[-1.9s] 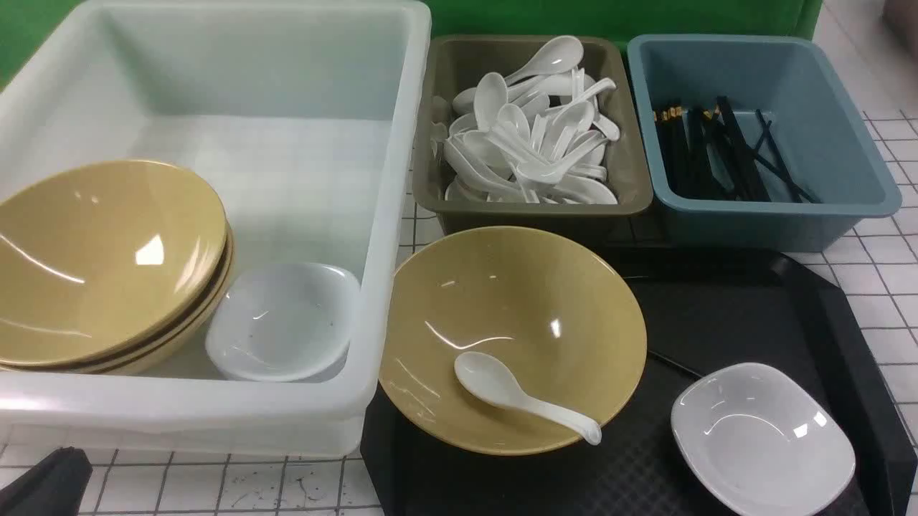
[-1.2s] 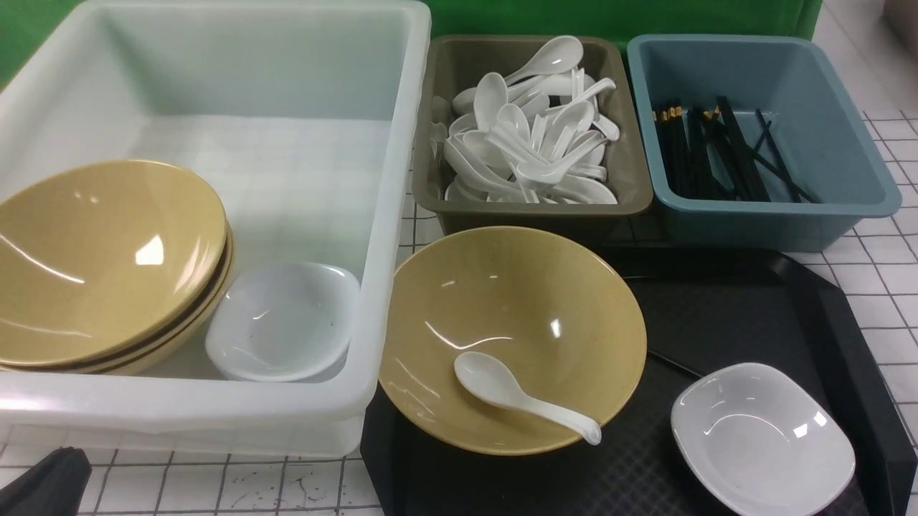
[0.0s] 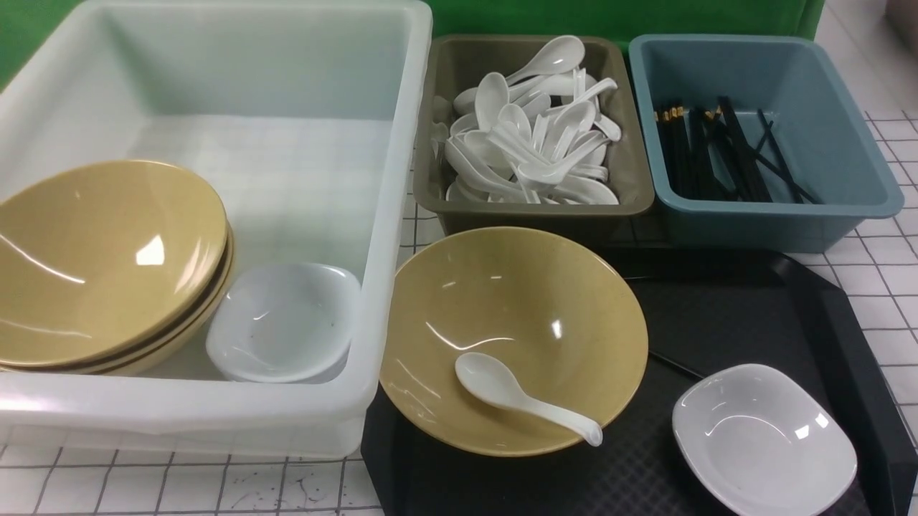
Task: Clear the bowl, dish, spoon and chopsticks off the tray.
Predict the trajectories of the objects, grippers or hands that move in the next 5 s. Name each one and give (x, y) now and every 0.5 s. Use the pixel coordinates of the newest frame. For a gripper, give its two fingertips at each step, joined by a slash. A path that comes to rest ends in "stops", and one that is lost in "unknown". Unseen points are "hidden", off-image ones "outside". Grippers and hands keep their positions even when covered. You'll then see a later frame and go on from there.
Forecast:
white soup spoon: (519, 394) (519, 394) (519, 394) (544, 388) (583, 190) (541, 109) hidden hidden (516, 156) stops
large tan bowl: (512, 340) (512, 340) (512, 340) (512, 341) (512, 342) (512, 341) (520, 348) (554, 371) (575, 384) (480, 360) (320, 318)
robot's left gripper: outside (210, 136)/(211, 136) (541, 316)/(553, 349) (521, 392)/(514, 427) (563, 295)/(565, 301) (534, 72)/(552, 85) (533, 319)/(536, 321) (601, 356)/(605, 360) (467, 288)/(501, 317) (495, 218)/(497, 219) outside
robot's right gripper: outside outside (888, 405)/(892, 402) (879, 407)/(883, 404) (879, 387)/(883, 384) (864, 387)/(869, 384) (852, 381)/(858, 378) (848, 385)/(854, 382) stops

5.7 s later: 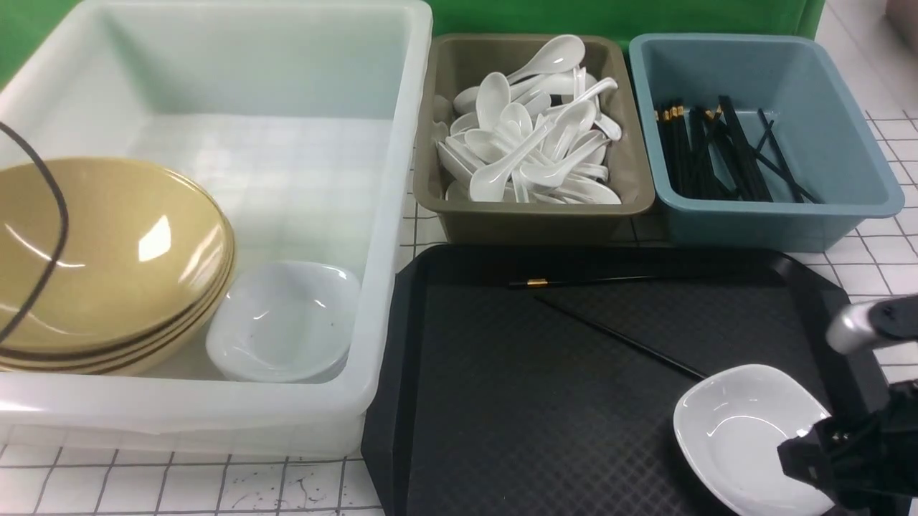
small white dish: (763, 439) (745, 442) (595, 363) (357, 229) (291, 296) (287, 317) stops
robot's left gripper: outside outside outside outside outside (7, 293)/(32, 292) (33, 301)/(56, 299) stops
robot's right gripper: (786, 460)/(852, 445) (763, 435)/(817, 419) (788, 340)/(796, 337) (364, 144)/(371, 139) (326, 233)/(357, 217) (608, 217)/(643, 185) (548, 291)/(561, 277) (516, 284)/(518, 281) (532, 335)/(534, 332) (499, 275)/(500, 270) (512, 304)/(511, 299)

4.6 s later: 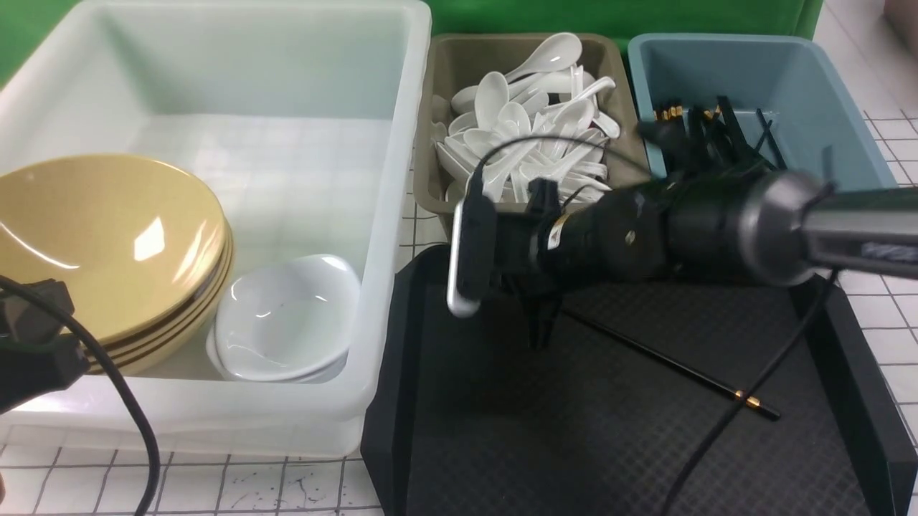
black chopstick with gold band: (658, 357) (658, 357) (658, 357) (658, 357) (659, 357) (657, 371) (654, 388) (665, 344) (686, 262) (706, 180) hidden
black chopstick with gold band: hidden hidden hidden hidden (626, 280) (637, 300) (648, 324) stops
robot's right gripper: (496, 281)/(496, 277) (525, 317)/(524, 312) (506, 289)/(506, 284) (513, 277)/(513, 272) (529, 268)/(529, 263) (559, 320)/(558, 315) (665, 368)/(670, 341) (650, 420)/(652, 405) (625, 140)/(628, 132) (693, 139)/(708, 138) (606, 232)/(616, 200)

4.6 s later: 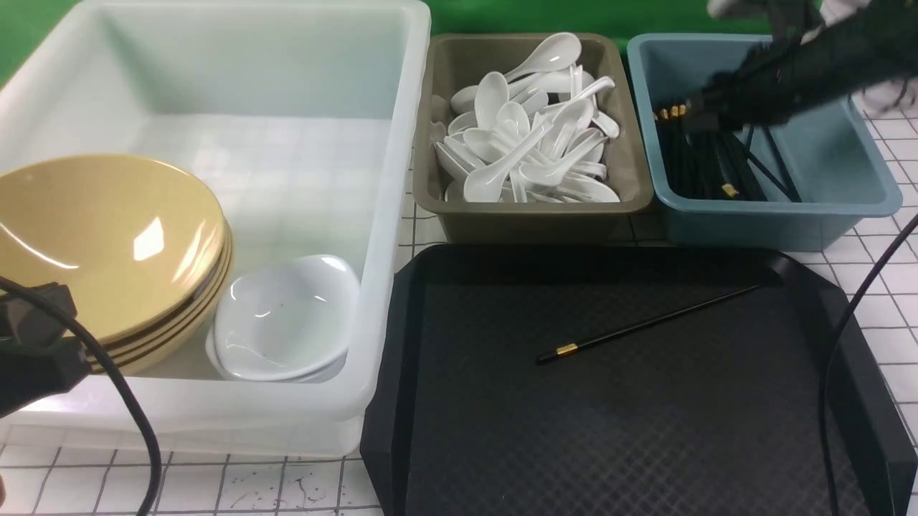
black chopstick with gold band: (648, 324) (648, 324) (650, 340) (701, 152) (733, 89) (739, 148) stops
robot's left gripper: (38, 303)/(61, 300) (38, 303)/(61, 301) (42, 302)/(64, 300) (42, 302)/(64, 299) (42, 302)/(64, 300) (44, 307)/(67, 305) (44, 307)/(67, 305) (44, 307)/(67, 304) (44, 307)/(67, 304) (44, 307)/(67, 304) (29, 362)/(52, 363)
robot's right gripper: (683, 121)/(710, 118) (599, 324)/(596, 287) (577, 373)/(571, 354) (519, 95)/(520, 85) (680, 63)/(687, 57) outside outside outside outside stops

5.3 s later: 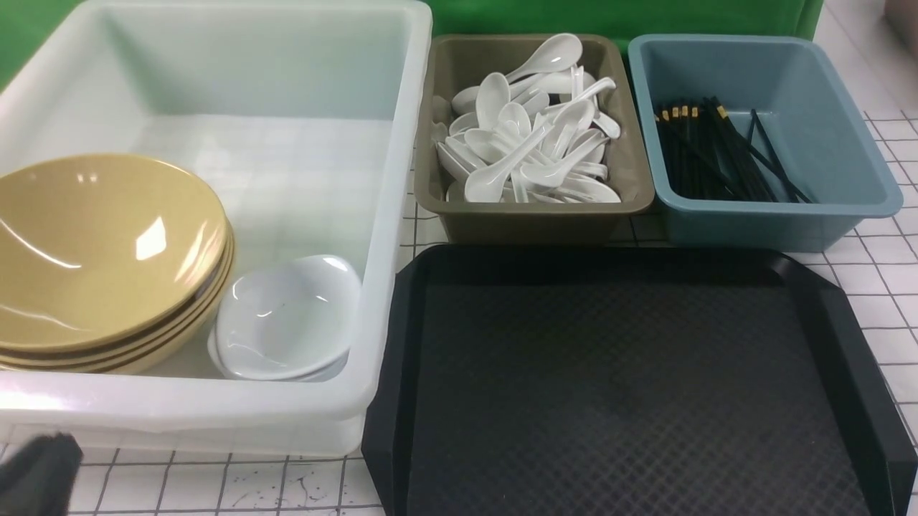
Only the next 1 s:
robot's left gripper: (48, 447)/(62, 447) (60, 466)/(66, 466) (60, 466)/(66, 466)

